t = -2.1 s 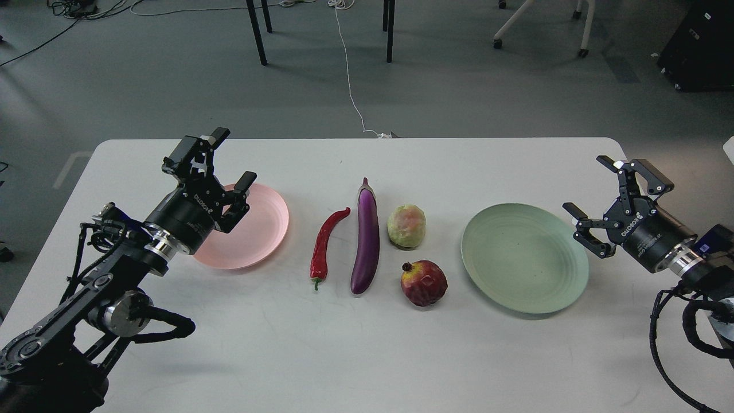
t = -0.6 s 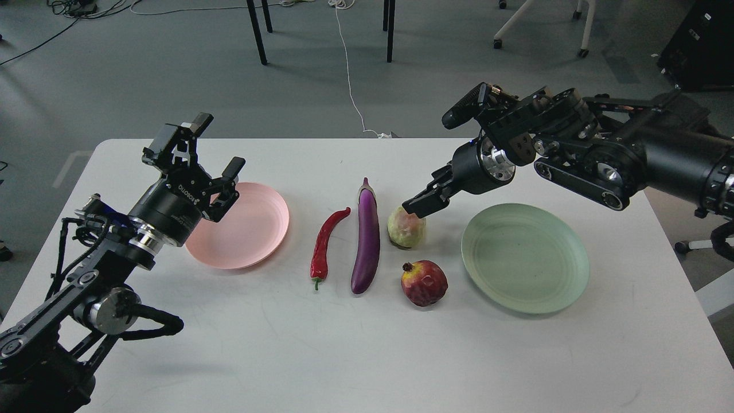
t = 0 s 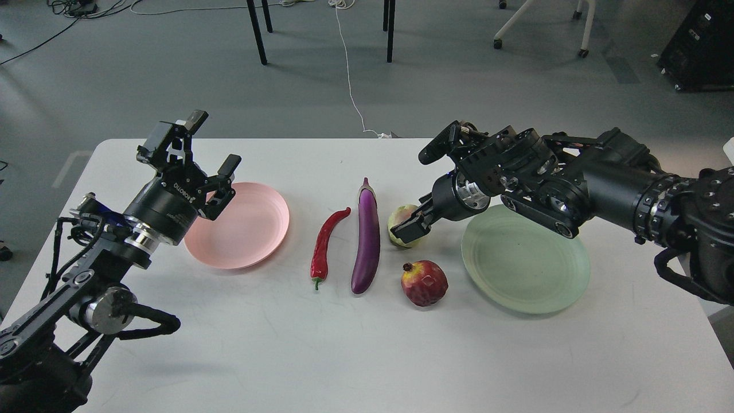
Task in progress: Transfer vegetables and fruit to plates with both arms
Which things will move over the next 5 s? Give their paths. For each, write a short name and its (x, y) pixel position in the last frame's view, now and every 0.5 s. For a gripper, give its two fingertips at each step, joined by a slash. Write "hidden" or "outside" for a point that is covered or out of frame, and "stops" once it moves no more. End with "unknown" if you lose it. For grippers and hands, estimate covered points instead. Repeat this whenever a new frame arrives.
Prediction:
pale green-pink round fruit: (406, 226) (406, 226) (405, 228) (443, 223) (531, 212) (541, 225) (540, 234) stops
dark red pomegranate: (424, 283) (424, 283) (424, 283) (424, 283) (424, 283) (424, 283) (424, 283) (424, 284) (424, 284) (430, 279) (499, 273)
robot's right gripper: (395, 235)/(422, 208) (387, 228)/(413, 200) (391, 237)/(410, 216) (431, 202)/(443, 188) (527, 215)/(542, 201) (526, 229)/(555, 203) (469, 245)/(491, 212) (430, 291)/(447, 255) (406, 300)/(418, 274) (418, 273)/(425, 258) (524, 263)/(534, 245)

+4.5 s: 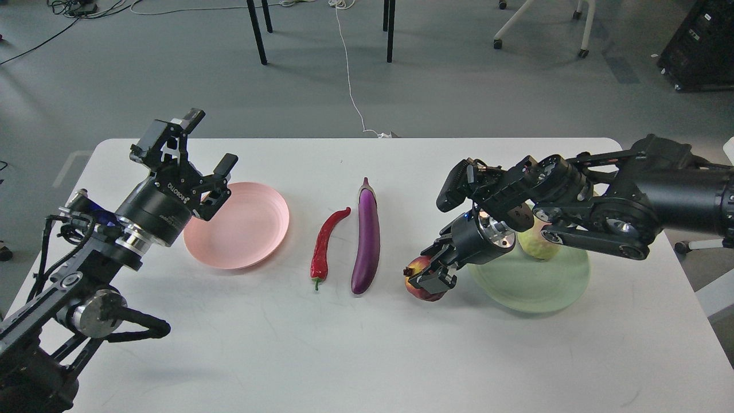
dark red pomegranate: (427, 279) (496, 273) (547, 270) (546, 274) (547, 283) stops
red chili pepper: (323, 245) (323, 245) (323, 245) (323, 245) (323, 245) (323, 245) (323, 245) (323, 245) (313, 236) (249, 202) (215, 218)
robot's left gripper: (204, 115)/(237, 157) (208, 116)/(242, 158) (211, 117)/(244, 159) (228, 117)/(247, 157) (360, 186)/(330, 174) (367, 218)/(337, 195) (349, 235)/(325, 213) (337, 238)/(326, 228) (336, 228)/(333, 225) (259, 192)/(252, 187) (242, 212)/(209, 195)
robot's right gripper: (416, 277)/(423, 262) (520, 261)/(531, 244) (525, 268)/(548, 236) (521, 110)/(525, 150) (645, 111)/(608, 154) (657, 114)/(620, 157) (661, 114)/(624, 157) (661, 117)/(623, 160) stops

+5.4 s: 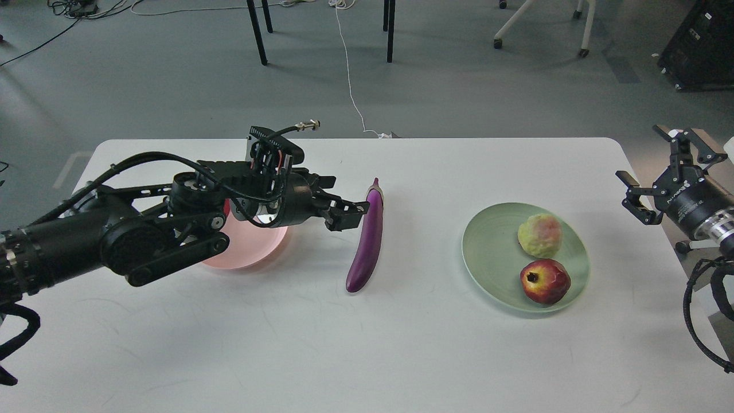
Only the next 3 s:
long purple eggplant: (368, 239) (368, 239) (368, 238) (354, 227) (287, 201) (257, 218) (230, 234)
robot's left gripper: (363, 211)/(332, 190) (396, 233)/(364, 213) (385, 244)/(362, 231) (371, 234)/(368, 232) (278, 216)/(272, 213) (249, 236)/(211, 223) (270, 138)/(239, 153)

